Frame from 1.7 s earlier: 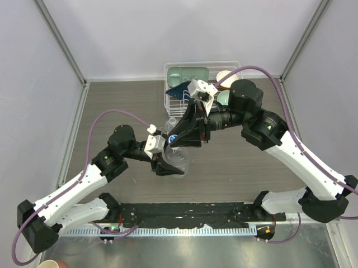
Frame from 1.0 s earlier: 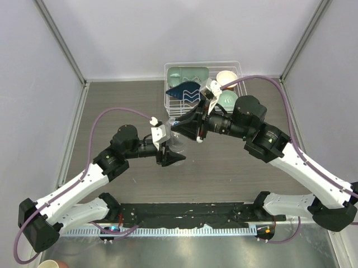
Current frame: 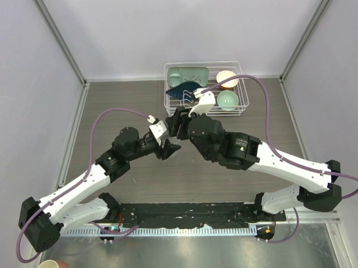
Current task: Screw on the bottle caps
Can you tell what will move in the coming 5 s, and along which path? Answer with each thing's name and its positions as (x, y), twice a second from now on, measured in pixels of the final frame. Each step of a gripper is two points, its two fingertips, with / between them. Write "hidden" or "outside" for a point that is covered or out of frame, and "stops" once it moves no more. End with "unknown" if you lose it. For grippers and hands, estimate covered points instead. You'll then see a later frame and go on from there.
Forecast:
clear unlabelled plastic bottle: hidden (169, 130) (174, 150) (175, 162) (175, 166) (175, 166) (176, 162) (177, 152) (173, 138) (175, 144) (177, 154)
blue and white cap of unlabelled bottle: hidden (167, 116) (172, 131) (172, 142) (172, 146) (172, 145) (173, 142) (175, 136) hidden hidden (181, 135)
robot's left gripper: (174, 136)/(180, 145) (177, 132)/(182, 142) (185, 147)/(186, 159) (186, 168)/(181, 180) (186, 170)/(180, 182) (186, 169)/(181, 181) (187, 168)/(182, 180) (186, 151)/(187, 163) (175, 137)/(181, 146) (175, 133)/(181, 143) (184, 147)/(185, 159)
robot's right gripper: (168, 120)/(180, 118) (169, 125)/(190, 116) (185, 141)/(195, 119) (181, 152)/(178, 127) (175, 153)/(170, 134) (172, 154)/(167, 138) (170, 150)/(167, 142) (172, 135)/(173, 128) (173, 115)/(180, 113) (167, 113)/(189, 110) (178, 144)/(188, 121)

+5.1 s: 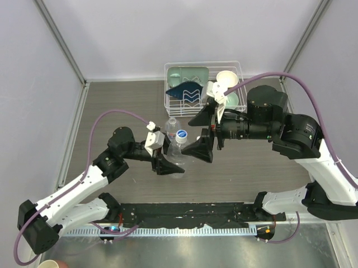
clear unlabelled plastic bottle: (178, 156) (177, 164) (176, 166) (177, 163) (176, 148) (173, 136) (174, 143) (177, 157) (176, 166) (176, 158) (175, 143)
blue and white cap of unlabelled bottle: (181, 135) (181, 144) (180, 147) (180, 143) hidden hidden hidden (181, 138) (182, 147) hidden hidden
robot's left gripper: (186, 158)/(185, 170) (186, 169)/(181, 181) (186, 170)/(180, 182) (186, 169)/(181, 181) (184, 144)/(186, 156) (171, 135)/(177, 144) (177, 136)/(182, 147) (185, 159)/(183, 171) (185, 170)/(180, 182) (185, 168)/(181, 180) (178, 141)/(182, 152)
robot's right gripper: (182, 150)/(188, 124) (179, 157)/(177, 134) (177, 154)/(176, 139) (176, 150)/(175, 142) (176, 128)/(180, 122) (173, 119)/(180, 117) (163, 124)/(183, 112) (187, 155)/(192, 130) (180, 157)/(181, 139) (176, 151)/(176, 143) (172, 128)/(177, 122)

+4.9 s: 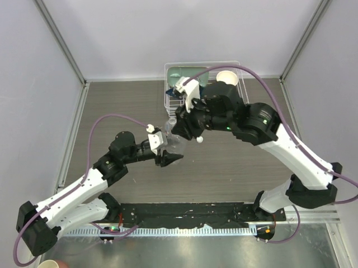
clear unlabelled plastic bottle: (176, 145) (166, 132) (162, 132) (163, 133) (162, 135) (144, 137) (126, 139) (121, 145) stops
blue and white cap of unlabelled bottle: hidden hidden (157, 116) (157, 114) (156, 115) (136, 116) (118, 120) (112, 129) (112, 132) hidden hidden
robot's left gripper: (180, 144)/(183, 156) (164, 132)/(172, 141) (164, 129)/(172, 138) (166, 131)/(173, 139) (162, 131)/(175, 146) (120, 134)/(139, 153) (90, 127)/(116, 139) (90, 125)/(116, 135) (92, 124)/(118, 133) (91, 124)/(117, 132) (88, 122)/(114, 130)
robot's right gripper: (173, 130)/(178, 125) (161, 119)/(172, 114) (158, 112)/(173, 102) (152, 123)/(163, 113) (155, 120)/(160, 115) (133, 120)/(139, 115) (117, 127)/(122, 123) (111, 134)/(116, 130) (110, 138)/(118, 131) (110, 141)/(123, 130) (109, 145)/(124, 130)

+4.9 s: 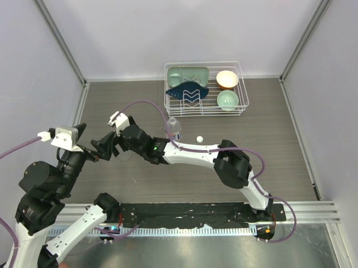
white and blue cap of labelled bottle: (200, 140) hidden (200, 140) (200, 140) (200, 140) (200, 140) (200, 140) (201, 141) (193, 124) (174, 94) (177, 100)
robot's left gripper: (88, 123)/(114, 130) (91, 108)/(118, 115) (151, 88)/(165, 100) (202, 125)/(207, 130) (199, 136)/(202, 141) (195, 131)/(199, 136) (197, 136)/(200, 140) (200, 139)/(200, 140) (206, 137)/(206, 137) (170, 89)/(170, 89) (175, 100)/(175, 100)
robot's right gripper: (109, 145)/(124, 130) (112, 141)/(128, 125) (198, 112)/(199, 112) (253, 108)/(273, 115) (254, 112)/(270, 118) (249, 115)/(263, 119) (246, 115)/(259, 119) (247, 116)/(255, 119) (242, 114)/(256, 119) (212, 96)/(228, 103) (181, 88)/(185, 99)

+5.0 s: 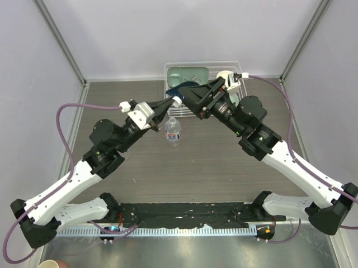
labelled plastic bottle: (173, 132) (173, 132) (173, 132) (173, 132) (173, 132) (173, 132) (174, 132) (178, 133) (182, 152) (182, 163) (181, 166)
robot's left gripper: (174, 99)/(174, 99) (174, 99)/(174, 99) (176, 98)/(176, 98) (173, 96)/(177, 101) (151, 100)/(172, 115) (161, 122)/(177, 131) (165, 120)/(181, 129) (175, 123)/(184, 131) (197, 138)/(201, 151) (195, 161)/(199, 176) (186, 155)/(190, 174)
robot's right gripper: (180, 89)/(183, 100) (175, 93)/(174, 102) (175, 95)/(175, 100) (176, 98)/(176, 102) (205, 89)/(209, 92) (224, 93)/(229, 95) (223, 98)/(229, 100) (224, 105)/(230, 106) (228, 101)/(234, 102) (231, 102)/(237, 104) (233, 102)/(239, 103)

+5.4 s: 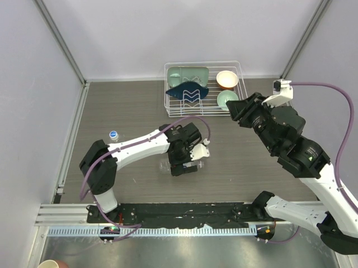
labelled plastic bottle: (181, 166) (182, 165) (182, 163) (172, 130) (175, 141) (179, 143) (178, 143) (177, 143) (176, 142) (174, 139) (173, 136)
robot's left gripper: (174, 156)/(178, 175) (172, 159)/(174, 177) (173, 160)/(175, 172) (164, 126)/(172, 141) (172, 143)/(180, 155) (183, 142)/(188, 156) (184, 146)/(189, 160) (182, 146)/(187, 159) (181, 145)/(186, 158) (179, 141)/(185, 153) (173, 135)/(182, 145)
robot's right gripper: (229, 102)/(236, 104) (228, 100)/(234, 102) (227, 98)/(233, 100) (229, 87)/(236, 87) (205, 102)/(210, 98) (187, 112)/(192, 107) (174, 124)/(177, 117) (173, 124)/(177, 118) (171, 124)/(175, 118) (168, 118)/(173, 113) (168, 113)/(175, 110)

